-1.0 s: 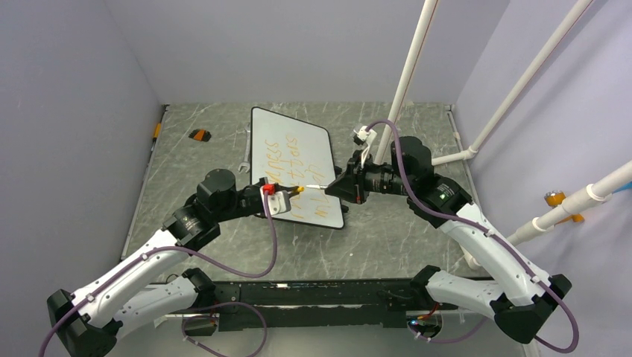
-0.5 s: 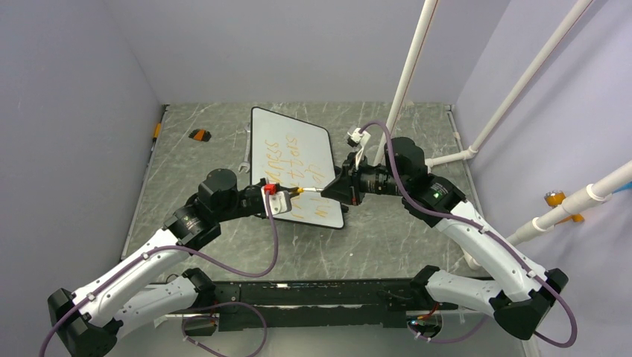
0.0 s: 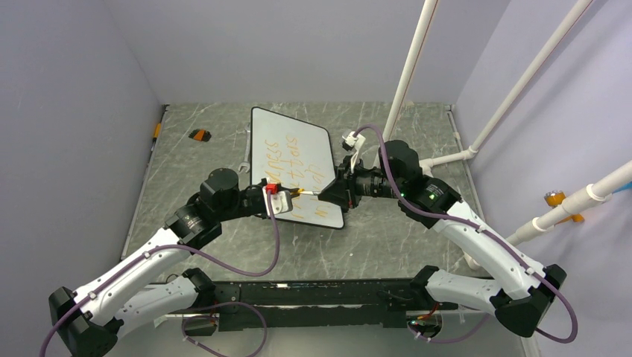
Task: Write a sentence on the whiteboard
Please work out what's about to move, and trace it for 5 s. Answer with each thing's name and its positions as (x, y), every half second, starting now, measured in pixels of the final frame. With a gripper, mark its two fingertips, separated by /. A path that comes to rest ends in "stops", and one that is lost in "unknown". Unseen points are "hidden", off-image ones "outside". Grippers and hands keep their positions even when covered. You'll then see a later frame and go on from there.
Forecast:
white marker pen: (323, 194) (325, 192) (325, 191) (324, 192) (323, 194) (321, 197) (318, 203) (317, 211) (317, 220) (315, 213) (327, 204)
orange marker cap: (298, 191) (298, 191) (298, 191) (299, 193) (299, 195) (299, 198) (297, 205) (296, 212) (295, 222) (293, 213) (309, 203)
robot's left gripper: (298, 192)/(299, 192) (298, 192)/(298, 192) (298, 192)/(298, 192) (298, 192)/(298, 192) (298, 195)/(298, 195) (301, 199)/(301, 199) (297, 205)/(297, 205) (295, 215)/(295, 215) (293, 225)/(293, 225) (296, 211)/(296, 217) (291, 177)/(300, 212)
robot's right gripper: (319, 195)/(321, 193) (320, 194)/(321, 192) (323, 192)/(324, 190) (321, 194)/(322, 192) (318, 195)/(320, 193) (314, 198)/(315, 195) (307, 204)/(308, 202) (305, 214)/(306, 211) (303, 223)/(304, 220) (303, 215)/(304, 212) (317, 205)/(319, 202)

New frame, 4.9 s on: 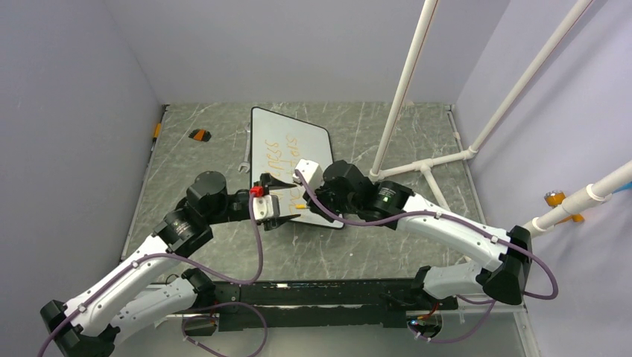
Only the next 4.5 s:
white marker pen: (320, 207) (356, 191) (375, 203) hidden (370, 222) (365, 223) (361, 224) stops
orange marker cap: (301, 207) (341, 184) (367, 190) hidden (365, 207) (362, 208) (358, 208) stops
robot's left gripper: (296, 186)/(300, 213) (273, 157)/(294, 186) (236, 143)/(268, 161) (230, 141)/(263, 156) stops
robot's right gripper: (312, 208)/(313, 206) (347, 191)/(350, 189) (372, 198)/(375, 198) (371, 209)/(374, 209) (365, 214)/(374, 215) (356, 214)/(384, 217) (351, 195)/(378, 193) (365, 190)/(391, 189) stops

